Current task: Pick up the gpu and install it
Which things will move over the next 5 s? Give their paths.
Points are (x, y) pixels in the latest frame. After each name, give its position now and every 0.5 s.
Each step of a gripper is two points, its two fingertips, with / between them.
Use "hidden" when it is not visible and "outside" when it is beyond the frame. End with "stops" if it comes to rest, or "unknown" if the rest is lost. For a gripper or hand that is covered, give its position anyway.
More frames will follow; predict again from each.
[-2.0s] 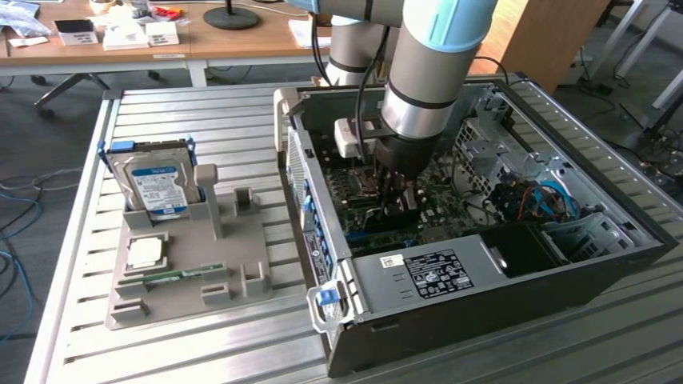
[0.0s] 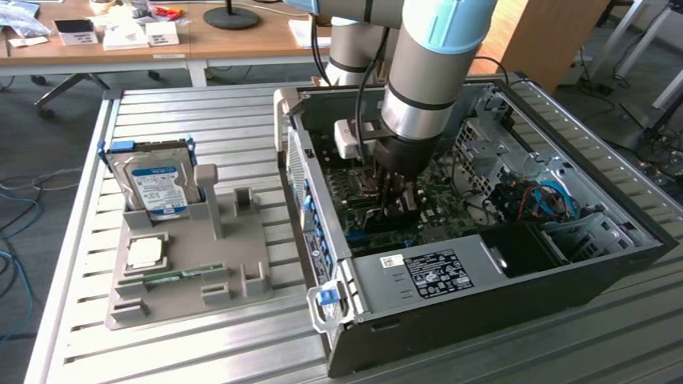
gripper: (381, 211)/(384, 220) (381, 211)/(384, 220) (379, 206)/(386, 224) (378, 200)/(388, 228) (379, 199)/(389, 227) (380, 195)/(390, 223) (381, 189)/(392, 217) (383, 183)/(393, 211) (384, 177)/(395, 206) (386, 171)/(397, 200) (387, 167)/(398, 195)

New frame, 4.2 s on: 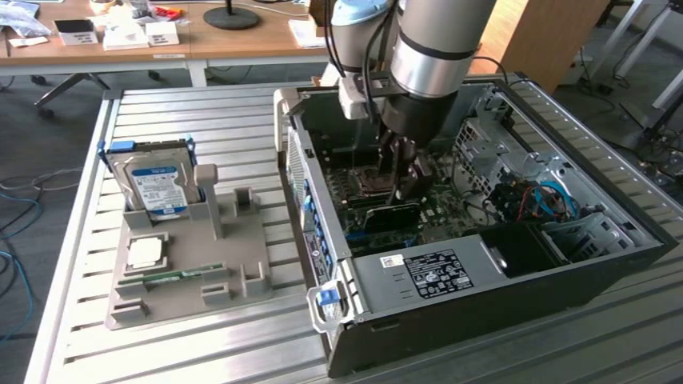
gripper: (385, 175)/(396, 203) (386, 169)/(398, 198) (387, 167)/(398, 195) (387, 167)/(398, 195) (387, 167)/(398, 195) (388, 171)/(396, 192) (390, 177)/(394, 188) stops

